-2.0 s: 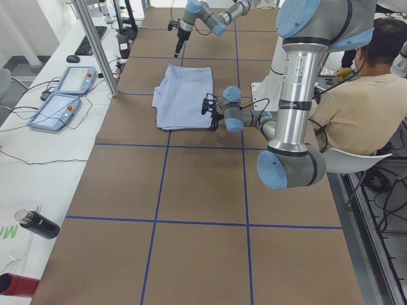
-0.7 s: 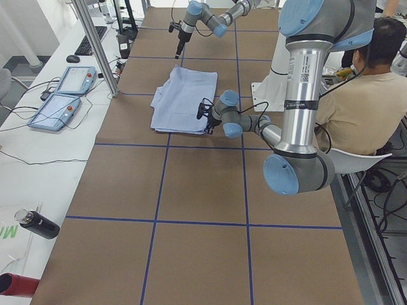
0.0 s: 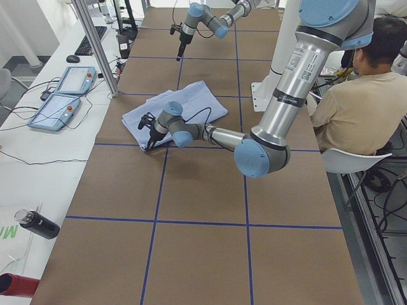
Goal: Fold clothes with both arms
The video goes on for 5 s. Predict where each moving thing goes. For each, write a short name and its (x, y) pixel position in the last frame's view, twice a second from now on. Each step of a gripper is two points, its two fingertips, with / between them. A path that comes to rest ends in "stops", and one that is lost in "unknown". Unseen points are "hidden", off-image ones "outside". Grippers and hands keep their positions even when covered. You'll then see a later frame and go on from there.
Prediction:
light blue shirt: (174, 113) (169, 116) (167, 118) (167, 118) (167, 118) (167, 118) (167, 118) (171, 116) (179, 112) (186, 108) (189, 107)
robot's left gripper: (148, 150)/(148, 150) (126, 142)/(126, 142) (131, 138)/(138, 129) (133, 138)/(141, 127) (134, 138)/(142, 127) (134, 138)/(142, 127) (134, 138)/(142, 127) (134, 138)/(142, 127) (134, 137)/(142, 126) (149, 125)/(155, 111) (199, 108)/(200, 92)
robot's right gripper: (178, 61)/(180, 55) (179, 64)/(181, 57) (186, 75)/(191, 69) (199, 86)/(205, 81) (202, 90)/(209, 86) (201, 94)/(206, 91) (202, 96)/(206, 92) (204, 95)/(204, 95) (205, 92)/(205, 92) (218, 81)/(218, 81) (225, 78)/(225, 78)

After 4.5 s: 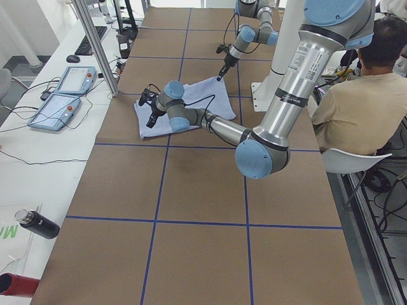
light blue shirt: (186, 108) (189, 107) (191, 106) (193, 105) (193, 105) (193, 105) (194, 104) (201, 99) (208, 96) (203, 99) (195, 102)
robot's left gripper: (149, 125)/(155, 112) (198, 108)/(199, 92) (233, 113)/(229, 98) (241, 114)/(236, 107) (241, 116)/(236, 109) (241, 115)/(237, 109) (239, 112)/(239, 112) (241, 90)/(241, 90) (243, 76)/(243, 76) (214, 86)/(214, 85) (190, 97)/(190, 97)
robot's right gripper: (218, 81)/(218, 81) (225, 78)/(225, 78) (225, 77)/(225, 77) (224, 77)/(224, 77) (224, 77)/(224, 77) (224, 77)/(224, 76) (224, 76)/(224, 76) (232, 67)/(232, 67) (238, 57)/(238, 56) (214, 62)/(214, 62) (194, 69)/(194, 69)

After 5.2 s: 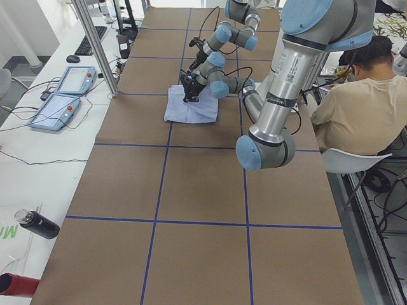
light blue shirt: (193, 103) (185, 103) (179, 103) stops
robot's left gripper: (184, 102)/(184, 102) (168, 104)/(168, 104) (155, 107)/(155, 104) (151, 110)/(152, 98) (154, 118)/(160, 105) (146, 137)/(157, 125) (125, 183)/(142, 169) (142, 226)/(157, 206) (171, 234)/(178, 210) (190, 230)/(194, 206) (193, 221)/(198, 199)
robot's right gripper: (188, 74)/(188, 74) (175, 79)/(175, 79) (170, 80)/(172, 77) (166, 76)/(171, 69) (173, 71)/(177, 64) (187, 59)/(190, 52) (190, 36)/(190, 28) (194, 13)/(192, 7) (207, 5)/outside (216, 6)/(215, 0) (219, 5)/outside

